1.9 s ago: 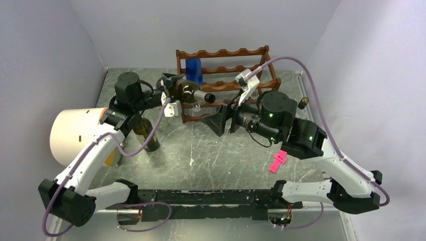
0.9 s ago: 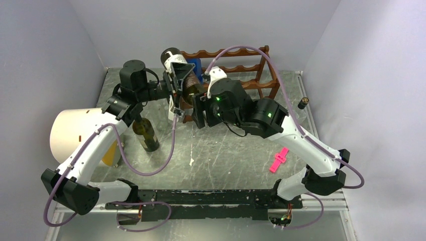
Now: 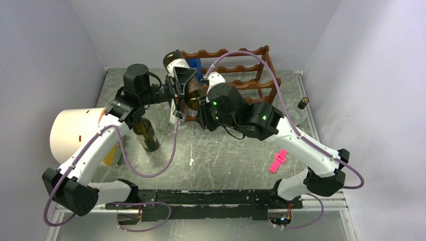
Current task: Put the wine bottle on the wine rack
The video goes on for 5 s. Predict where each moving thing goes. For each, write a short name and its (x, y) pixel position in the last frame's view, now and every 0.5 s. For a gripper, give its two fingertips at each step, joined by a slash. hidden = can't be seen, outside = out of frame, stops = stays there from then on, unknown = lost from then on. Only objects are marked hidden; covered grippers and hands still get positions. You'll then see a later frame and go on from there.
dark wine bottle with brown and white label: (186, 81) (201, 81) (215, 87) (223, 96) (225, 110) (225, 116) (226, 119) (227, 122) (227, 121) (225, 111) (221, 99)
robot's left gripper: (197, 71)/(193, 84) (195, 74)/(193, 89) (194, 64)/(198, 87) (187, 69)/(198, 87) (184, 90)/(195, 101) (174, 85)/(189, 94) (160, 78)/(178, 81) (162, 79)/(180, 82) (164, 81)/(182, 85) (164, 81)/(182, 85) (162, 82)/(180, 89)
robot's right gripper: (197, 118)/(204, 115) (209, 116)/(215, 114) (222, 117)/(228, 115) (232, 133)/(239, 131) (236, 146)/(242, 143) (237, 146)/(243, 143) (237, 149)/(242, 146) (237, 155)/(243, 153) (235, 150)/(241, 149) (231, 140)/(236, 140) (221, 124)/(227, 123)

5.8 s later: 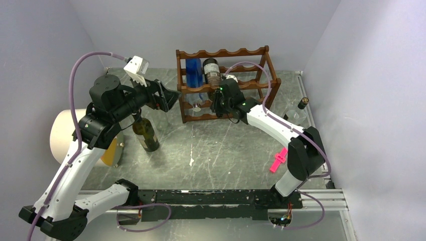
robot's left gripper: (164, 85)/(181, 93) (164, 86)/(181, 94) (164, 87)/(182, 95) (164, 88)/(181, 96) (164, 88)/(181, 96) (164, 88)/(181, 96) (164, 88)/(181, 96) (163, 88)/(180, 97) (163, 88)/(180, 96) (163, 89)/(180, 97) (140, 80)/(162, 87)
robot's right gripper: (212, 107)/(217, 107) (211, 107)/(216, 108) (211, 105)/(216, 106) (212, 103)/(217, 104) (211, 99)/(219, 100) (211, 96)/(222, 97) (213, 94)/(227, 95) (215, 110)/(228, 110) (217, 108)/(221, 108) (213, 104)/(225, 104) (201, 110)/(212, 107)

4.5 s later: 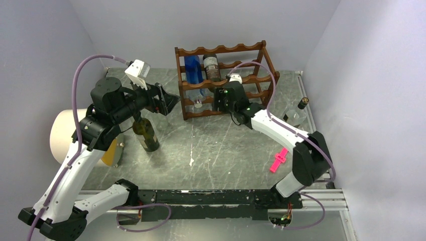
green wine bottle with cream label: (145, 133) (145, 133) (145, 133) (145, 133) (148, 134) (156, 138) (191, 137) (204, 137) (200, 138) (186, 136) (188, 124)
robot's left gripper: (163, 89)/(180, 97) (140, 80)/(162, 87) (111, 77)/(137, 86) (108, 78)/(135, 86) (99, 80)/(127, 85) (102, 81)/(129, 86) (134, 88)/(157, 94) (181, 121)/(189, 139) (196, 135)/(194, 154) (195, 136)/(191, 158) (193, 128)/(192, 148)
robot's right gripper: (213, 104)/(225, 104) (202, 110)/(213, 107) (154, 124)/(166, 114) (132, 127)/(144, 116) (133, 120)/(139, 114) (144, 122)/(148, 118) (186, 119)/(191, 116) (210, 119)/(216, 116) (200, 118)/(205, 114) (187, 119)/(191, 114) (190, 127)/(199, 111)

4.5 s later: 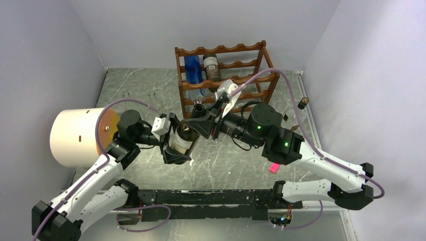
green wine bottle with cream label: (185, 135) (188, 123) (191, 116) (193, 120) (193, 122) (190, 124) (188, 126) (187, 124) (194, 120) (210, 113) (228, 105)
robot's left gripper: (195, 136)/(191, 158) (192, 126)/(192, 146) (181, 111)/(184, 130) (181, 105)/(181, 123) (187, 105)/(185, 121) (188, 109)/(185, 125) (187, 109)/(184, 125) (186, 109)/(182, 126) (183, 100)/(185, 121) (173, 91)/(187, 114) (177, 100)/(195, 114)
robot's right gripper: (187, 119)/(191, 114) (192, 129)/(201, 110) (215, 120)/(230, 106) (215, 123)/(232, 110) (218, 141)/(230, 125) (214, 149)/(218, 139) (213, 150)/(217, 140) (214, 146)/(217, 140) (224, 141)/(228, 135) (233, 137)/(238, 133) (239, 135)/(245, 133)

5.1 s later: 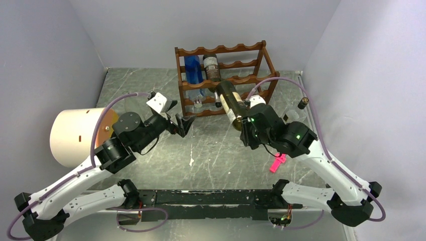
green wine bottle with cream label: (232, 107) (239, 113) (242, 112) (242, 106) (241, 96) (237, 85) (235, 79) (234, 76) (234, 74) stops
robot's right gripper: (242, 136)/(248, 135) (247, 145)/(253, 144) (245, 135)/(251, 134) (244, 133)/(250, 133) (243, 122)/(248, 122) (240, 111)/(245, 111) (238, 102)/(243, 101) (238, 99)/(243, 98) (238, 98)/(243, 98) (237, 97)/(244, 96) (236, 91)/(250, 89)

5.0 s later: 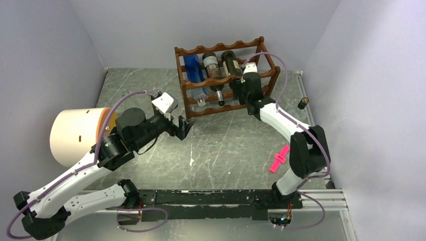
clear glass bottle with black and gold label: (292, 118) (292, 118) (292, 118) (292, 118) (292, 118) (292, 118) (292, 118) (290, 119) (275, 123) (255, 128) (235, 135)
robot's left gripper: (178, 105)/(195, 119) (178, 105)/(195, 120) (178, 105)/(195, 120) (178, 105)/(195, 119) (177, 104)/(195, 119) (176, 105)/(193, 119) (178, 107)/(195, 122) (181, 108)/(197, 123) (188, 109)/(203, 125) (211, 118)/(221, 134) (223, 129)/(231, 145)
robot's right gripper: (236, 91)/(250, 89) (242, 94)/(253, 95) (246, 110)/(249, 110) (242, 105)/(245, 106) (244, 101)/(253, 102) (276, 87)/(293, 93) (300, 96)/(316, 104) (300, 103)/(305, 106) (289, 104)/(295, 106) (266, 112)/(272, 112) (246, 120)/(250, 118)

